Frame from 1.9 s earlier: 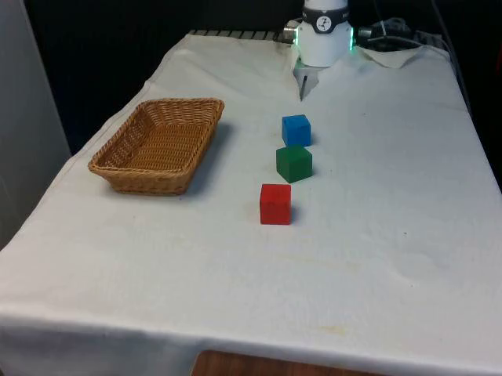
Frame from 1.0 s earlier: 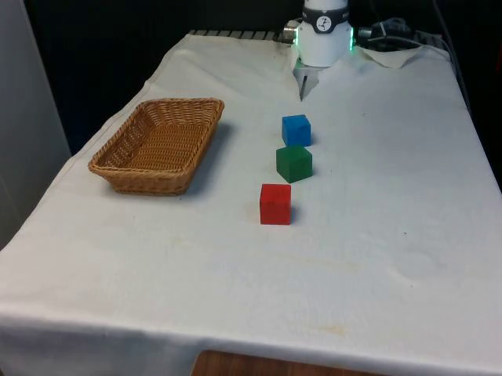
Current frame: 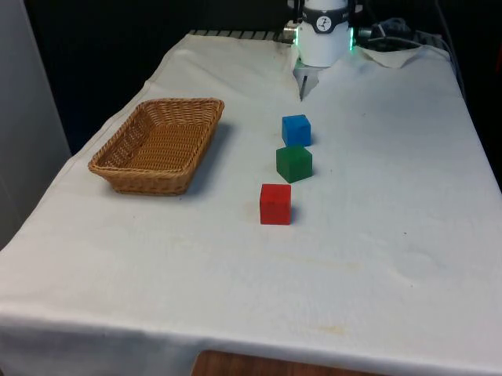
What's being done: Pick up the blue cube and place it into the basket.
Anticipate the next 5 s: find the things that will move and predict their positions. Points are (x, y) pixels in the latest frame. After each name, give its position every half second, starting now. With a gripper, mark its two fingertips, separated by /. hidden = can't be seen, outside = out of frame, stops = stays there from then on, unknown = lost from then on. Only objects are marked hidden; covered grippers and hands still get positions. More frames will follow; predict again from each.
blue cube: (296, 131) (296, 131) (296, 131) (296, 131) (296, 131) (296, 131) (296, 131) (299, 131) (299, 131) (297, 123) (286, 114)
black two-finger gripper: (295, 22)/(352, 24) (293, 42)/(347, 44) (293, 63)/(344, 65) (290, 83)/(339, 84) (283, 100)/(330, 99) (279, 116)/(324, 115) (278, 127)/(323, 125) (284, 131)/(318, 130) (287, 133)/(314, 132) (283, 124)/(311, 123) (272, 114)/(301, 114)

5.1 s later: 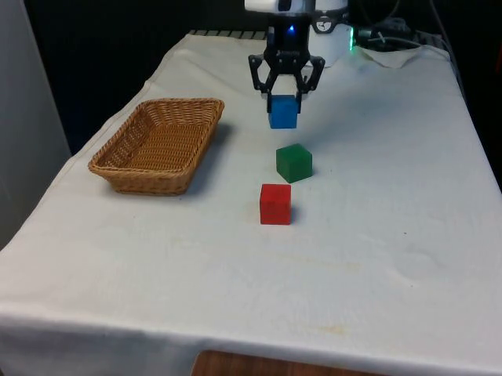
blue cube: (283, 112) (263, 104) (243, 97) (227, 83) (209, 78) (191, 79) (174, 83) (168, 92) (165, 107) (162, 125) (160, 137)
black two-finger gripper: (269, 112)/(299, 113) (247, 103)/(278, 106) (227, 96)/(259, 99) (210, 81)/(243, 84) (192, 76)/(225, 80) (173, 77)/(206, 82) (157, 80)/(189, 86) (151, 90)/(183, 96) (149, 105)/(179, 112) (146, 123)/(175, 130) (143, 132)/(174, 138)

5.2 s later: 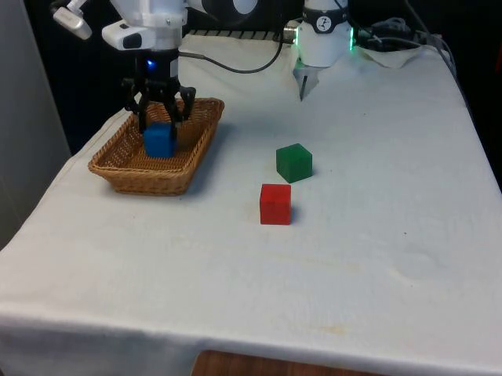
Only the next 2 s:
black two-finger gripper: (142, 133)/(174, 139) (135, 127)/(181, 136) (135, 127)/(181, 136) (137, 118)/(184, 125) (139, 100)/(187, 105)

